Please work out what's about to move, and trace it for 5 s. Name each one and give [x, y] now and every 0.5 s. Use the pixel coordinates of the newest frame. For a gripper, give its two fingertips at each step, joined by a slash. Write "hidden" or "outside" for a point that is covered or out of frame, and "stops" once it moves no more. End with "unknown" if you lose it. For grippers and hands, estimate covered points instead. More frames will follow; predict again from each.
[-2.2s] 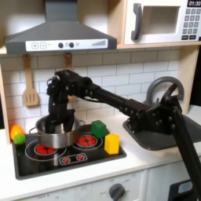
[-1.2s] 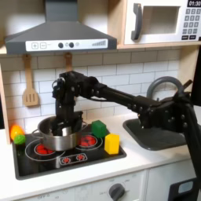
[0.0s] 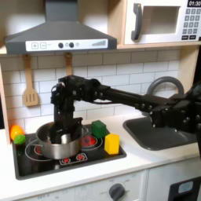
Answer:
gripper: [57, 148]/[72, 141] [58, 151]/[73, 144] [56, 149]/[70, 143] [49, 145]/[63, 138] [49, 140]/[63, 133] [54, 138]/[68, 130] [54, 132]/[68, 124] [59, 131]/[73, 123] [70, 135]/[84, 127] [79, 136]/[94, 129] [91, 138]/[106, 131]

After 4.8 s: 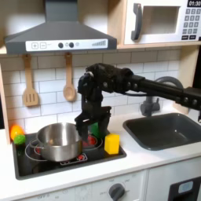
yellow block: [112, 144] [112, 144] [112, 144] [112, 144] [112, 144] [112, 144] [112, 144] [111, 144] [111, 143] [108, 138] [103, 131]
gripper: [85, 137]/[100, 130] [98, 138]/[113, 132] [106, 137]/[121, 132] [107, 138]/[121, 133] [104, 138]/[117, 134] [104, 139]/[117, 135] [104, 144]/[118, 140] [105, 145]/[117, 141] [106, 144]/[116, 141] [101, 138]/[111, 135] [98, 129]/[108, 125]

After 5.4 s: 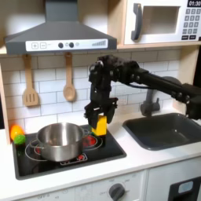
yellow block: [99, 125] [92, 123] [86, 120] [78, 120] [70, 121] [62, 123] [60, 135] [63, 137] [62, 139] [60, 141] [61, 142]
gripper: [94, 125]/[104, 121] [85, 123]/[95, 119] [80, 121]/[89, 116] [75, 120]/[84, 115] [63, 122]/[72, 117] [57, 122]/[66, 117] [55, 135]/[64, 130] [58, 139]/[67, 134] [55, 142]/[65, 137] [54, 144]/[63, 139] [54, 147]/[66, 140]

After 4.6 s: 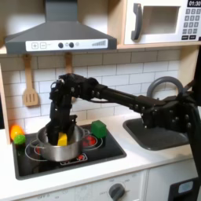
yellow block: [60, 142] [61, 142] [62, 142] [62, 142] [63, 137] [64, 131] [66, 127] [69, 121] [73, 119] [79, 124] [88, 129]
gripper: [54, 144]/[64, 139] [54, 147]/[67, 141] [55, 147]/[67, 140] [57, 146]/[67, 141] [58, 140]/[67, 135] [58, 133]/[67, 128] [61, 130]/[70, 124] [63, 125]/[72, 120] [68, 123]/[77, 118] [75, 126]/[85, 120] [86, 128]/[96, 123]

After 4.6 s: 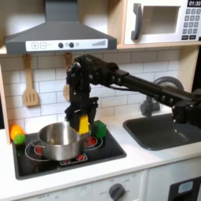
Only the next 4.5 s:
yellow block: [80, 124] [90, 130] [99, 136] [108, 141] [112, 143] [112, 145] [112, 146] stops
gripper: [76, 127]/[86, 121] [87, 129]/[98, 124] [96, 139]/[107, 134] [103, 144]/[113, 140] [108, 146]/[118, 143] [108, 147]/[118, 144] [105, 151]/[118, 146] [104, 148]/[118, 143] stops

